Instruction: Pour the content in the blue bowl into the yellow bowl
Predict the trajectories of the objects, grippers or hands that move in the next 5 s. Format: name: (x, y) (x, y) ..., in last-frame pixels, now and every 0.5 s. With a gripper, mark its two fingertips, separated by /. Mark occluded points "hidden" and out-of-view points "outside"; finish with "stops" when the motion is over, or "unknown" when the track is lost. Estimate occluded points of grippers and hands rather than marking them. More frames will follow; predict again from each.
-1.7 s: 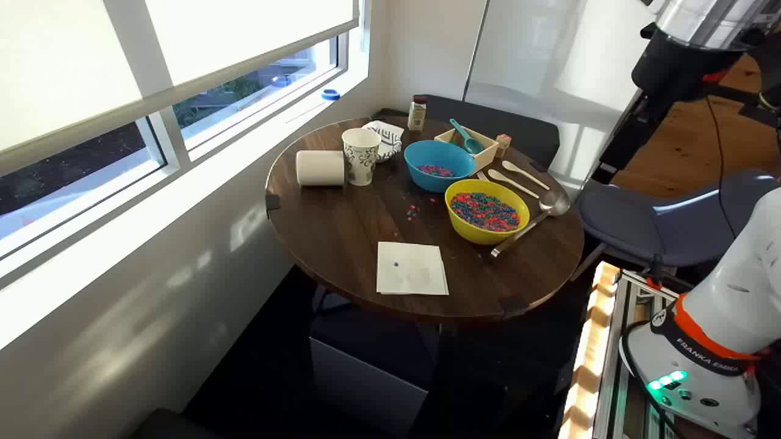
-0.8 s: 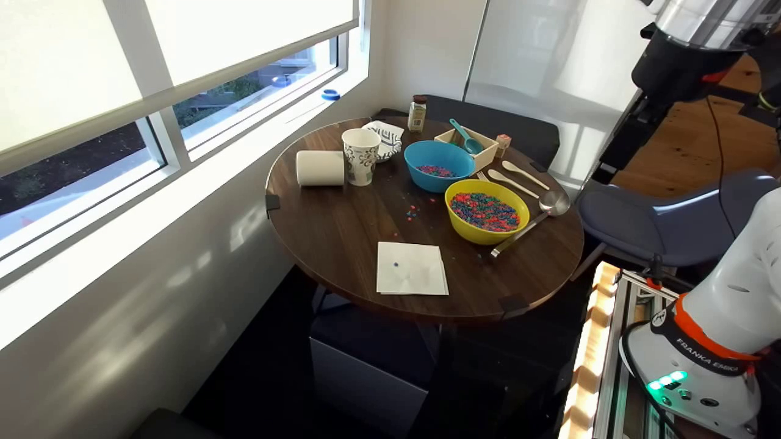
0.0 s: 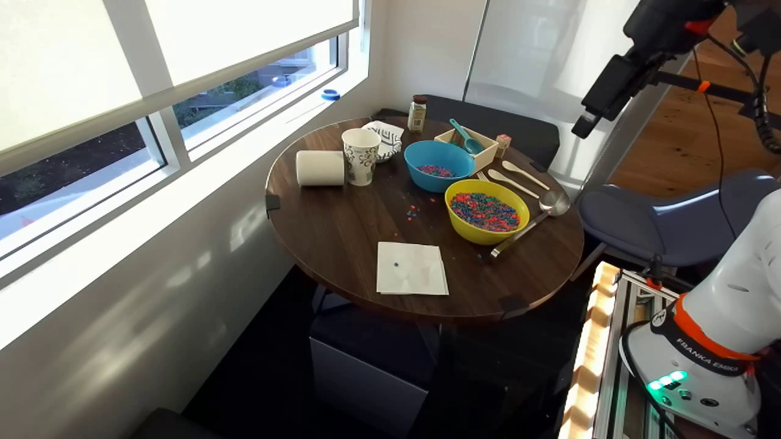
blue bowl: (439, 166) (439, 166) (439, 166) (439, 166) (439, 166) (439, 166) (439, 166) (440, 166) (443, 167) (447, 165) (457, 159)
small pile of colorful beads: (436, 171) (436, 171) (436, 171) (436, 171) (436, 171) (436, 171) (436, 171) (436, 171) (439, 172) (441, 170) (451, 165)
gripper: (602, 117)/(577, 134) (560, 108)/(532, 102) (499, 114)/(468, 113) (468, 135)/(438, 142) (464, 138)/(435, 147) (451, 150)/(422, 162) (434, 162)/(407, 177) (423, 175)/(410, 182) (419, 180)/(417, 181) (422, 175)/(420, 176) (426, 167)/(424, 168)

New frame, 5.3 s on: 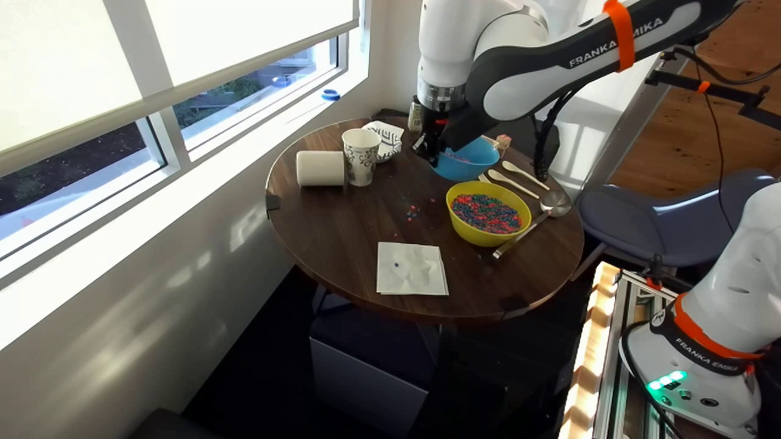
blue bowl: (464, 155) (473, 168) (482, 181) (493, 188) (505, 194) (511, 187) (517, 182) (507, 175) (502, 168) (505, 162) (510, 154)
gripper: (435, 163)/(433, 164) (452, 169)/(451, 170) (460, 181)/(459, 182) (472, 193)/(471, 194) (490, 191)/(489, 191) (501, 181)/(501, 181) (513, 173)/(513, 173) (506, 164)/(506, 163) (503, 155)/(503, 153) (510, 146)/(511, 144) (520, 136)/(521, 133)

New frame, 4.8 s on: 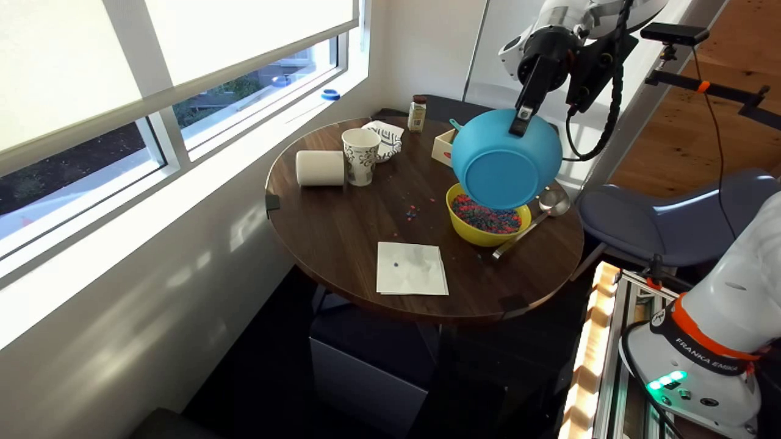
blue bowl: (508, 157) (514, 150) (500, 144) (462, 139) (452, 138) (448, 139) (447, 139) (448, 141) (446, 146) (440, 154) (436, 160)
gripper: (516, 140)/(517, 138) (527, 128)/(529, 126) (515, 124)/(516, 122) (458, 129)/(458, 128) (432, 130)/(431, 130) (432, 146)/(431, 147) (428, 154)/(427, 155) (431, 152)/(429, 153) (429, 160)/(428, 162) (422, 168)/(421, 169) (415, 175)/(414, 176)

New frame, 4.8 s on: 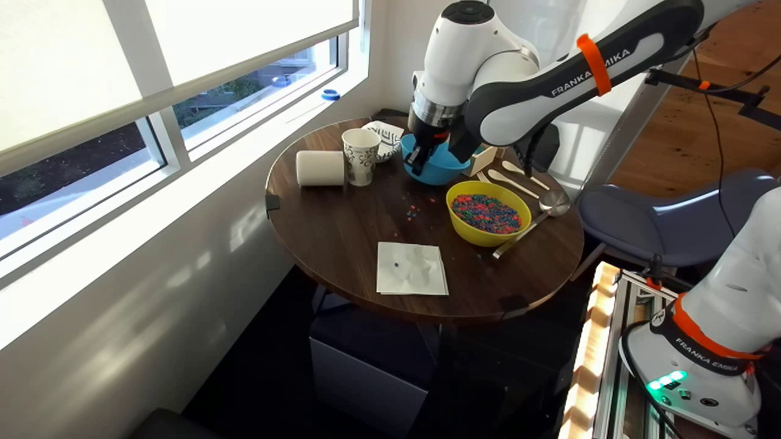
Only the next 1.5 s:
gripper: (418, 171)/(417, 173) (415, 176)/(412, 179) (420, 169)/(405, 185) (449, 147)/(425, 160)

